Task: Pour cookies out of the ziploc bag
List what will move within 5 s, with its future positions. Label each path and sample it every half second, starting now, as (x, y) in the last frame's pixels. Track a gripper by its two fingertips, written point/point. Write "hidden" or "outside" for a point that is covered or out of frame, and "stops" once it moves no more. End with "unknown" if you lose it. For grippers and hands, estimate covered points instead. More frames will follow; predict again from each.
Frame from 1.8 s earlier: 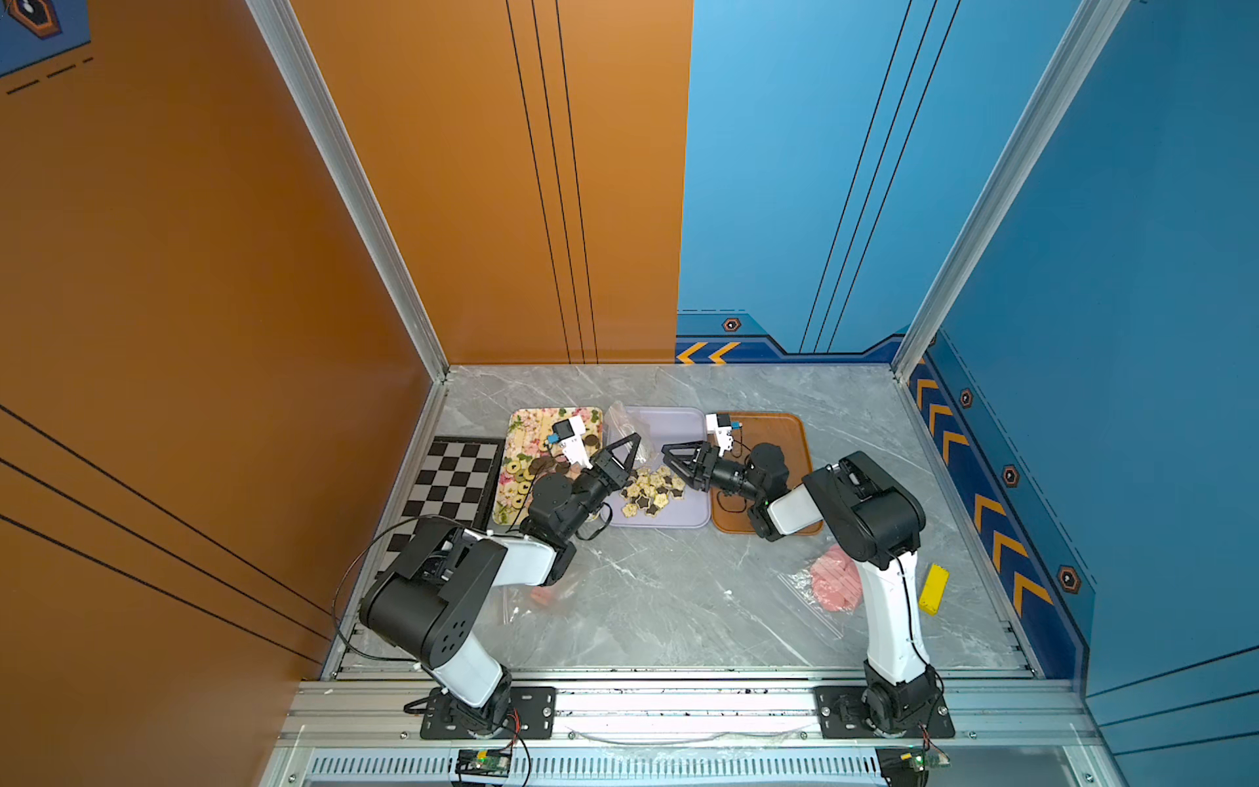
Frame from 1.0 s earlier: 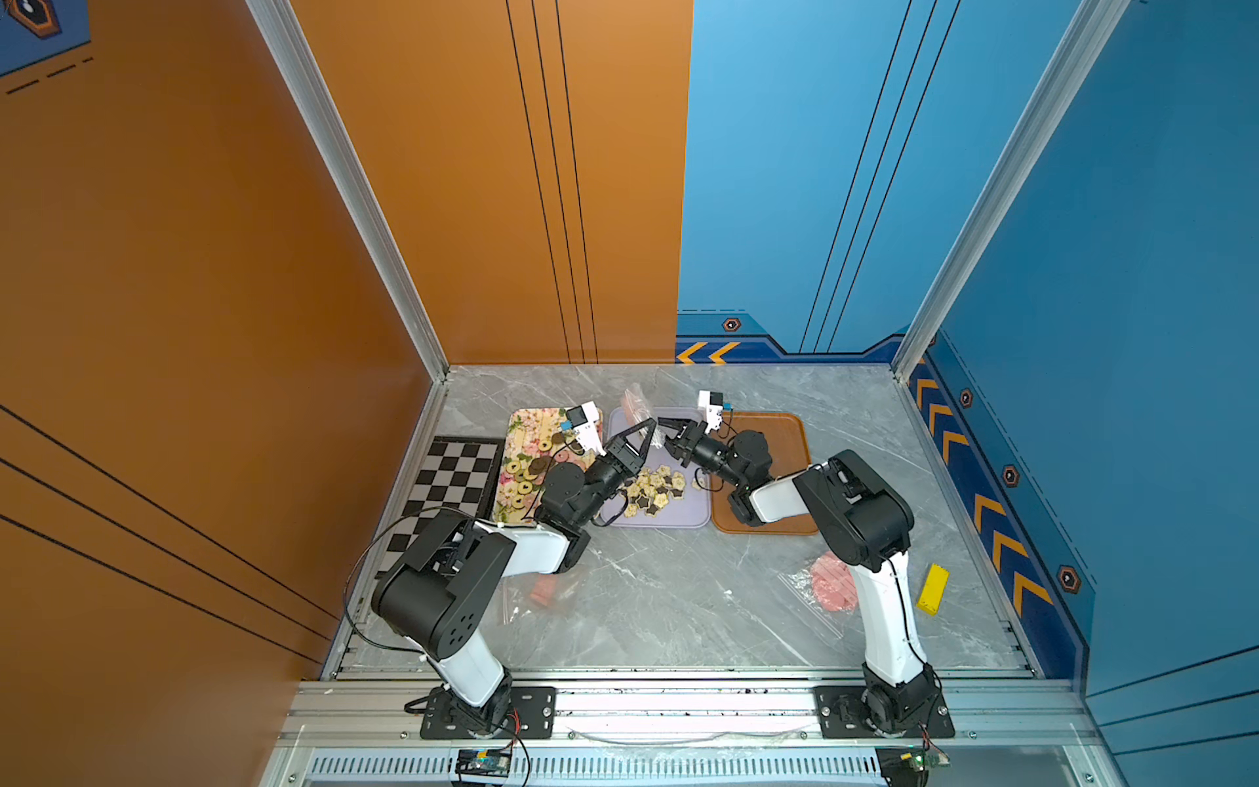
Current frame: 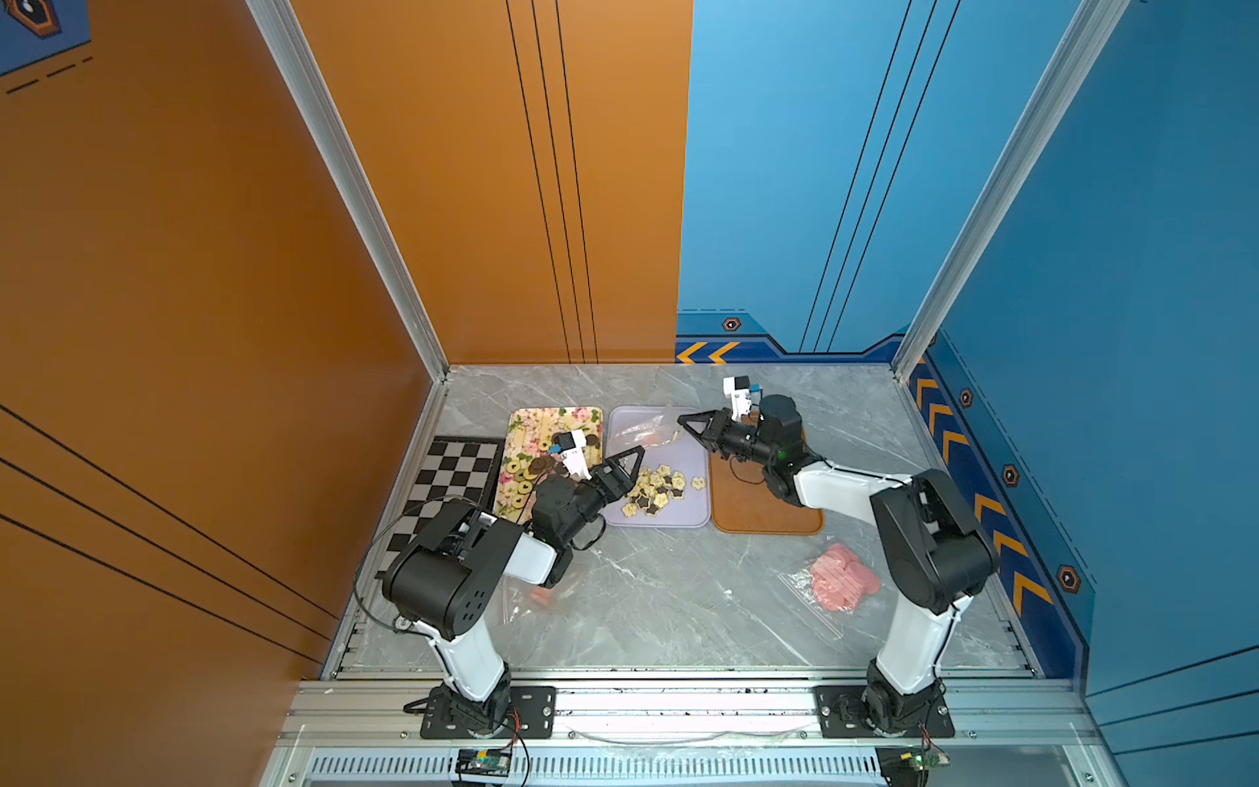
clear ziploc bag with pink label: (647, 431) (653, 445) (663, 464) (671, 518) (679, 573) stops
robot's left gripper: (624, 458)/(642, 450) (604, 468)/(634, 461) (600, 467)/(630, 460) (605, 454)/(646, 456) (579, 518)/(625, 518) (640, 519)/(689, 532) (665, 579)/(711, 598) (660, 577)/(705, 595) (649, 575)/(694, 591) (649, 576)/(694, 592) (623, 563)/(668, 580)
robot's right gripper: (678, 419)/(679, 419) (655, 421)/(655, 421) (667, 427)/(668, 426) (686, 519)/(687, 519) (710, 568)/(711, 568) (755, 558)/(789, 559) (795, 607)/(833, 603) (790, 609)/(821, 605) (783, 614)/(813, 605) (801, 614)/(820, 606) (794, 621)/(811, 609)

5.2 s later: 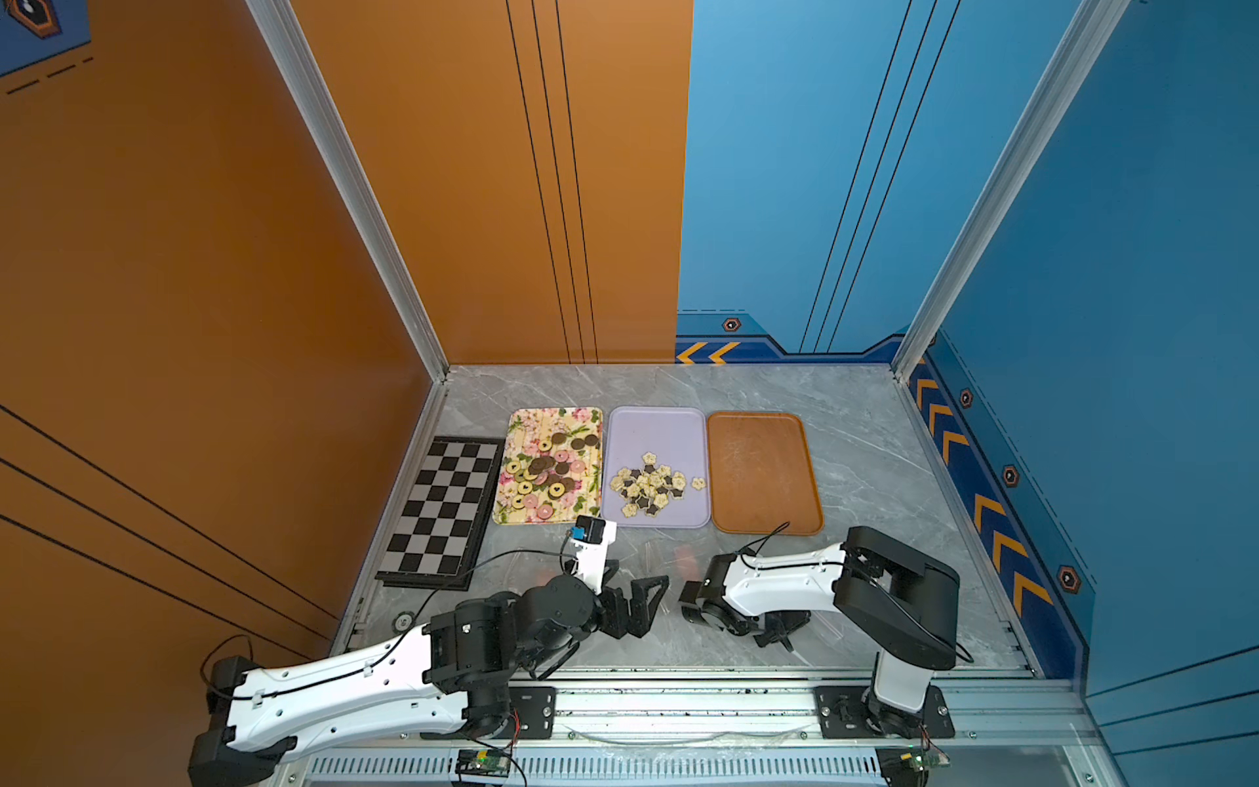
ziploc bag of pink cookies: hidden hidden hidden (786, 594) (763, 596) (758, 594) (765, 590) (770, 588) (760, 593) stops
robot's left gripper: (621, 566)/(668, 582) (620, 565)/(667, 583) (626, 565)/(673, 591) (700, 586)/(728, 642) (733, 562)/(758, 612) (747, 561)/(768, 600) (763, 567)/(776, 595) (767, 556)/(789, 601) (751, 565)/(774, 611) (737, 560)/(760, 608) (747, 561)/(766, 606)
robot's right gripper: (796, 617)/(807, 609) (803, 608)/(807, 605) (771, 587)/(772, 587) (756, 581)/(757, 581) (761, 579)/(762, 579) (765, 580)/(766, 580) (775, 581)/(776, 580) (774, 578)/(775, 577) (765, 582)/(766, 581) stops

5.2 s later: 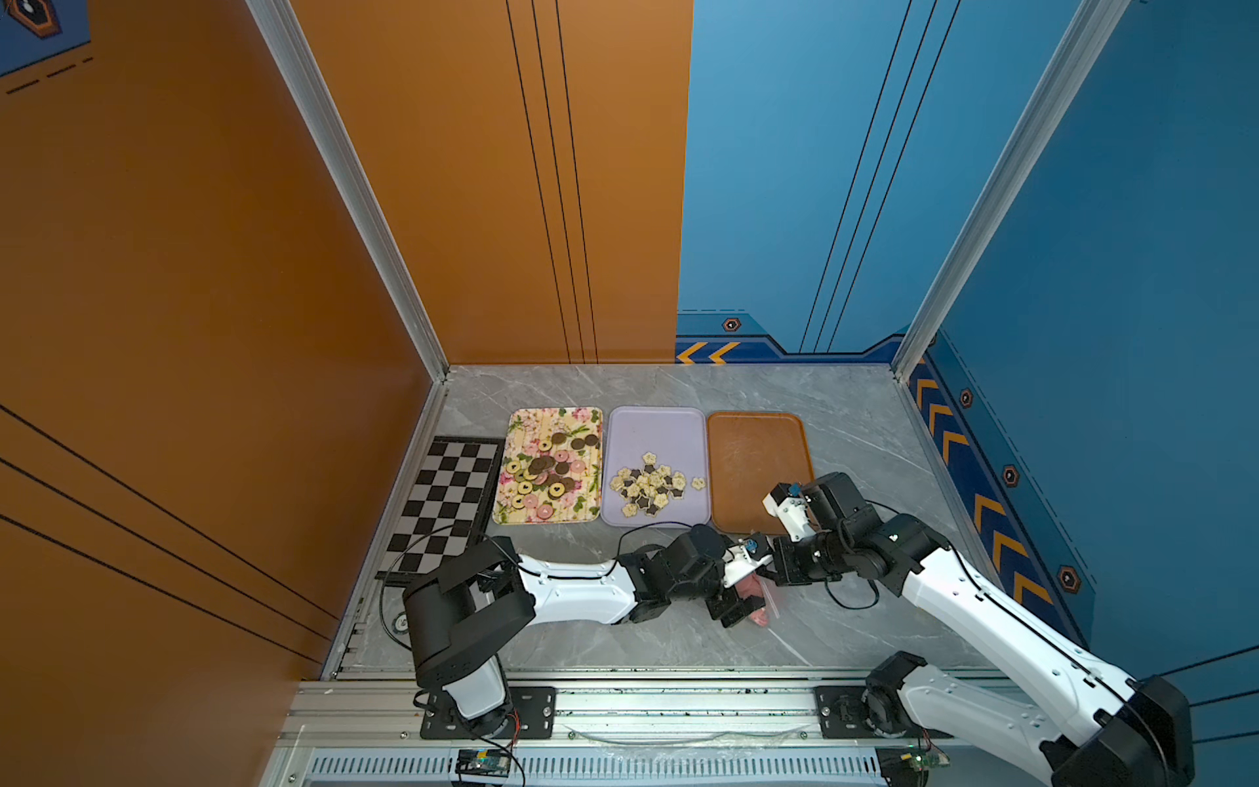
ziploc bag of pink cookies: (757, 594) (755, 586) (753, 589) (752, 589) (755, 588) (753, 585) (742, 583) (729, 591) (728, 588) (735, 581) (738, 584)
robot's left gripper: (749, 560)/(769, 604) (754, 555)/(773, 592) (746, 566)/(761, 596) (748, 573)/(754, 586) (746, 580)/(747, 581) (742, 577)/(742, 577) (736, 572)/(736, 573) (734, 570)/(734, 570) (724, 555)/(735, 571) (715, 529)/(737, 543) (728, 561)/(753, 577)
robot's right gripper: (756, 571)/(756, 571) (739, 563)/(739, 563) (751, 557)/(751, 557) (755, 561)/(755, 561) (766, 558)/(770, 558) (773, 567)/(792, 568) (756, 574)/(774, 574) (727, 580)/(740, 577) (741, 570)/(741, 570) (752, 573)/(753, 573) (754, 573)/(754, 572)

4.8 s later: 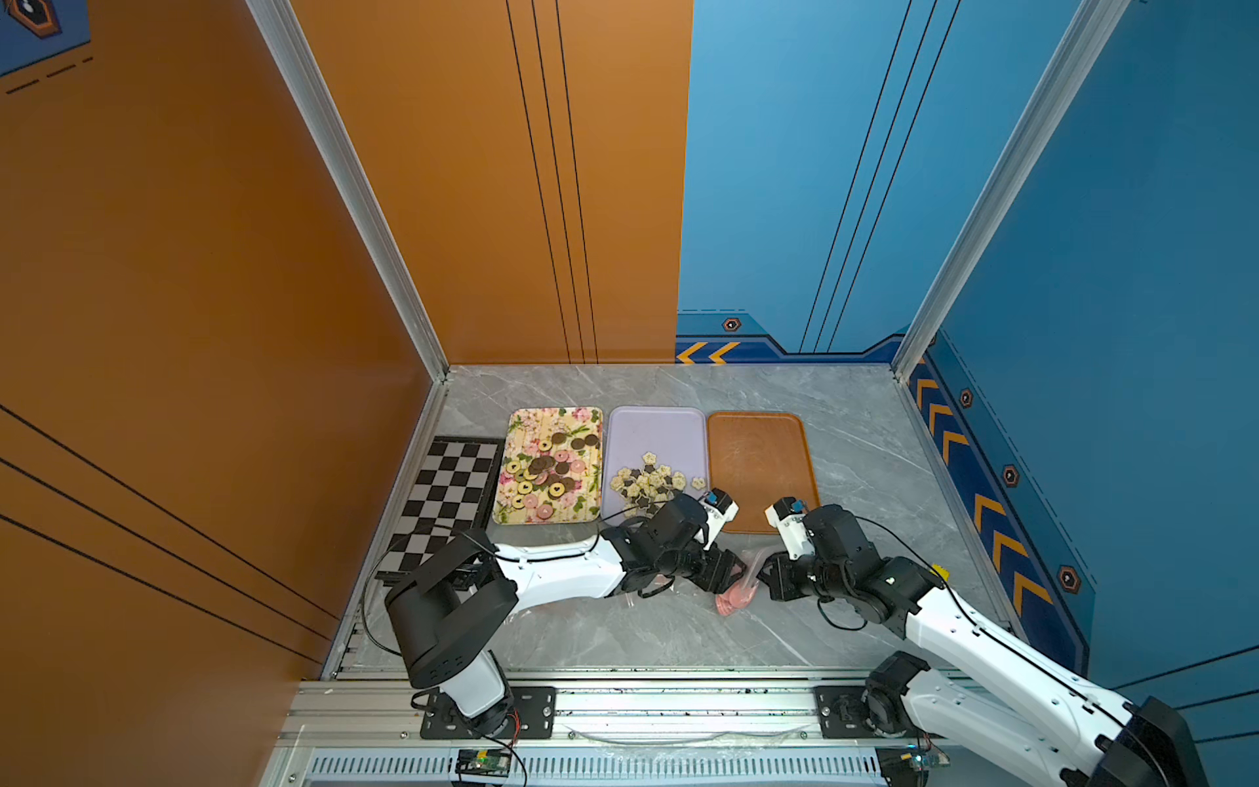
robot's left gripper: (722, 556)/(746, 572) (737, 571)/(761, 589) (745, 575)/(747, 577) (737, 569)/(737, 570) (715, 551)/(715, 551) (734, 562)/(735, 562) (729, 571)/(730, 571) (732, 571)/(732, 571) (729, 564)/(729, 564) (714, 551)/(714, 551) (726, 562)/(726, 563)
robot's right gripper: (754, 571)/(755, 571) (753, 571)/(753, 570) (750, 571)/(751, 570) (763, 570)/(764, 570) (773, 568)/(778, 568) (736, 560)/(756, 556) (724, 559)/(742, 553) (730, 554)/(730, 554) (752, 553)/(752, 553) (767, 552)/(768, 552) (778, 541)/(797, 539)

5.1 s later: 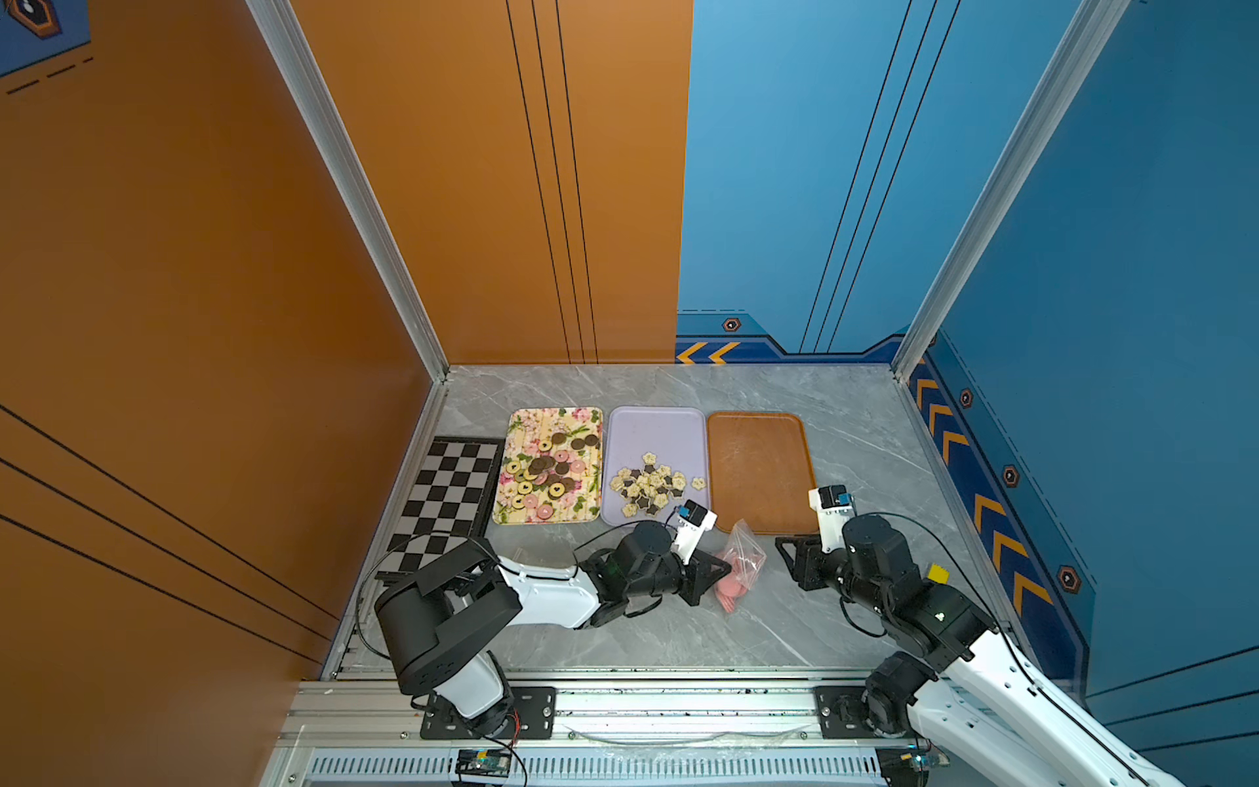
ziploc bag of pink cookies: (738, 569) (730, 578) (724, 576) (722, 575) (733, 565) (752, 555) (752, 546) stops
robot's left gripper: (730, 568)/(731, 569) (732, 569)/(733, 569) (729, 564)/(729, 564) (725, 563)/(726, 563) (716, 557)/(725, 563) (705, 569)/(721, 579) (697, 566)/(714, 577) (687, 558)/(695, 571) (697, 556)/(704, 569) (704, 547)/(711, 560) (715, 549)/(718, 555)
robot's right gripper: (776, 542)/(794, 540) (738, 563)/(753, 559) (729, 576)/(746, 571) (720, 584)/(735, 579) (731, 573)/(731, 573) (755, 549)/(756, 549) (753, 539)/(753, 539) (749, 528)/(750, 528) stops

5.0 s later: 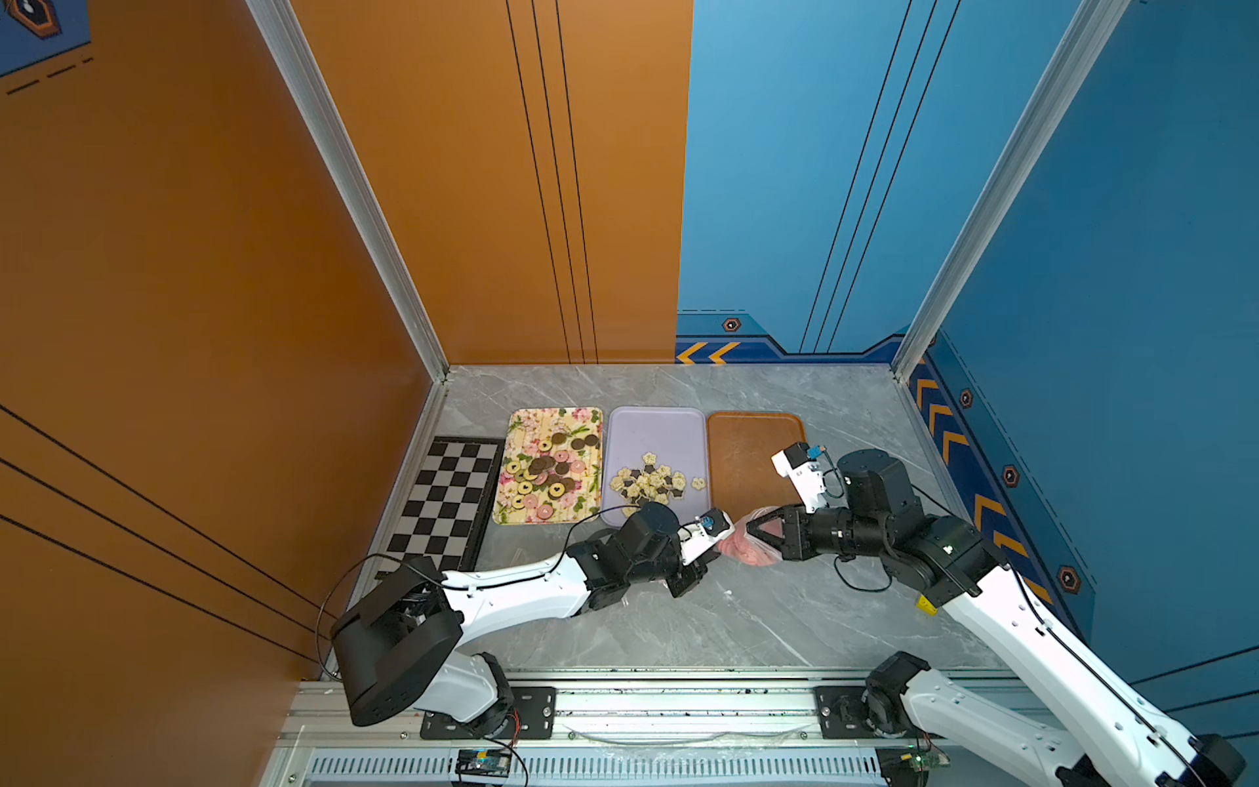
ziploc bag of pink cookies: (749, 539) (753, 537) (773, 520) (779, 503) (755, 480) (757, 476) (757, 472) (757, 472) (751, 467) stops
robot's left gripper: (715, 549)/(718, 555) (719, 549)/(719, 550) (743, 528)/(743, 528) (755, 519)/(755, 520) (729, 503)/(729, 503) (738, 506)/(738, 506) (733, 507)/(734, 507) (729, 502)/(730, 502) stops
robot's right gripper: (748, 527)/(749, 527) (752, 521)/(753, 521) (776, 505)/(776, 505) (757, 470)/(757, 470) (722, 449)/(738, 461) (754, 431)/(778, 438) (770, 511)/(796, 518) (772, 511)/(791, 514) (770, 497)/(785, 499) (773, 496)/(778, 496) (774, 496)/(775, 496)

